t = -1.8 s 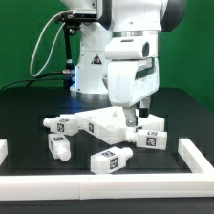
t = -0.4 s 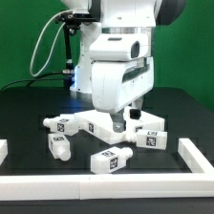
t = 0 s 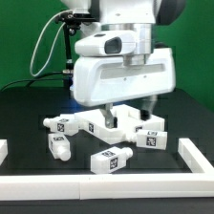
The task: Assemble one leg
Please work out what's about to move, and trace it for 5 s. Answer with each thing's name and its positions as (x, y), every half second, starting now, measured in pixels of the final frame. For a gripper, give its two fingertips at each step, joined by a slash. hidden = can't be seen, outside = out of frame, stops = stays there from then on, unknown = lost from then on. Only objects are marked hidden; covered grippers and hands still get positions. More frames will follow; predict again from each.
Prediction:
white table leg: (111, 160) (111, 160) (111, 160) (112, 160) (108, 155) (86, 134) (65, 118) (43, 111) (28, 110) (25, 119) (23, 128)
gripper: (115, 126)/(143, 120) (116, 126)/(151, 122) (106, 139)/(141, 140) (101, 155)/(131, 161) (110, 159)/(123, 161) (78, 122)/(92, 122) (67, 120)/(81, 119) (20, 105)/(35, 103) (18, 110)/(32, 108) (16, 122)/(29, 121) (16, 129)/(29, 127)

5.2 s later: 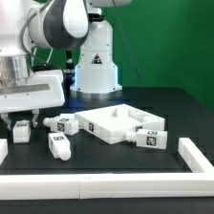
white table leg: (148, 139) (148, 139) (148, 139) (148, 139) (148, 139) (148, 139) (148, 139) (148, 139) (148, 139) (150, 138) (186, 121)
gripper: (15, 129)/(28, 128) (13, 118)/(43, 114) (46, 99)/(78, 95) (85, 103)/(110, 100) (95, 107)/(110, 103) (137, 115)/(151, 109) (162, 122)/(176, 116) (155, 138)/(166, 130) (151, 148)/(162, 138) (155, 145)/(160, 140) (191, 126)/(197, 123)

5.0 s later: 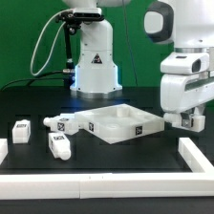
white table leg: (186, 121) (182, 128) (181, 131) stops
white square tabletop: (119, 123) (119, 123) (119, 123) (119, 123) (119, 123) (119, 123) (119, 123) (119, 123) (119, 124) (119, 124) (123, 117)
gripper: (191, 126)/(197, 123) (185, 135)/(191, 132) (182, 137)/(195, 129) (148, 104)/(159, 97) (103, 105)/(110, 98) (90, 108)/(110, 103) (79, 112)/(105, 107) (81, 130)/(106, 124) (83, 136)/(102, 131) (92, 134)/(94, 133) (93, 116)/(95, 115)

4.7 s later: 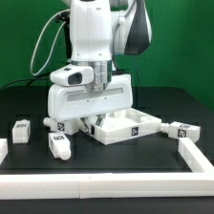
white square tabletop: (118, 124) (126, 112) (134, 100) (141, 106) (146, 123) (147, 137) (150, 152) (150, 156) (150, 162) stops
gripper: (92, 134)/(94, 133) (95, 95)/(98, 95) (98, 101)/(101, 101) (98, 105)/(100, 105) (98, 134)/(101, 134) (99, 136)/(102, 136) (101, 162)/(104, 162) (101, 166)/(104, 166) (102, 170)/(105, 170) (94, 166)/(115, 165) (104, 133)/(138, 128)

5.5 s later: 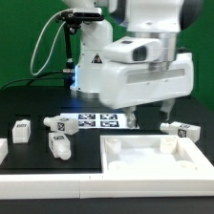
white table leg: (182, 131) (182, 131) (182, 131) (182, 131) (182, 131) (182, 131) (182, 131) (182, 131) (182, 131) (180, 125) (175, 111)
gripper: (136, 127)/(161, 121) (159, 120)/(179, 114) (188, 108)/(206, 104) (186, 112)/(204, 107) (186, 119)/(204, 113) (186, 127)/(203, 121) (184, 131)/(200, 126) (181, 132)/(197, 127) (178, 132)/(193, 128) (183, 131)/(189, 129) (165, 96)/(176, 95)

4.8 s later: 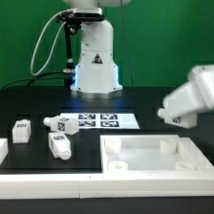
white table leg: (179, 117) (170, 102) (181, 93) (181, 92) (173, 109) (167, 114) (194, 124) (186, 130) (187, 136) (186, 144) (187, 146)
gripper: (176, 115)/(185, 113) (162, 100)/(174, 99) (172, 91)/(186, 88) (170, 89)/(185, 87) (162, 104)/(178, 103) (151, 107)/(168, 107) (184, 121)/(199, 119) (170, 130)/(186, 127) (176, 133)/(191, 131) (176, 141)/(191, 139) (176, 143)/(192, 141)

